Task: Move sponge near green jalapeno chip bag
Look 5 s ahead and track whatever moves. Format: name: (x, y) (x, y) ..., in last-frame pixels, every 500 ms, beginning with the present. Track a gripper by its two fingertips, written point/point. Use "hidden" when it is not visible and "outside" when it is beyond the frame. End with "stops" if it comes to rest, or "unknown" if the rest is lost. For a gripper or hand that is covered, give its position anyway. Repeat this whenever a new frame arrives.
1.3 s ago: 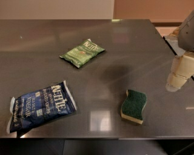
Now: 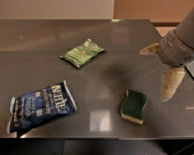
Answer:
green and yellow sponge: (134, 107) (134, 107) (134, 107) (134, 107) (134, 108) (133, 106) (130, 99) (122, 84) (114, 74) (107, 67) (102, 64)
robot gripper: (140, 53)/(163, 101) (133, 60)/(162, 106) (126, 71)/(161, 114) (122, 83)/(157, 120) (122, 91)/(148, 119) (122, 95)/(141, 115) (123, 90)/(137, 107) (117, 76)/(125, 93) (110, 66)/(114, 82) (103, 60)/(106, 74) (98, 57)/(100, 70)

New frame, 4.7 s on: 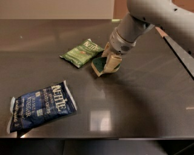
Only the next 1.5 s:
green and yellow sponge: (106, 66) (101, 63) (97, 59) (97, 58)
robot gripper: (102, 59)/(104, 72) (97, 56)/(99, 68) (94, 53)/(95, 65) (94, 52)/(94, 64)

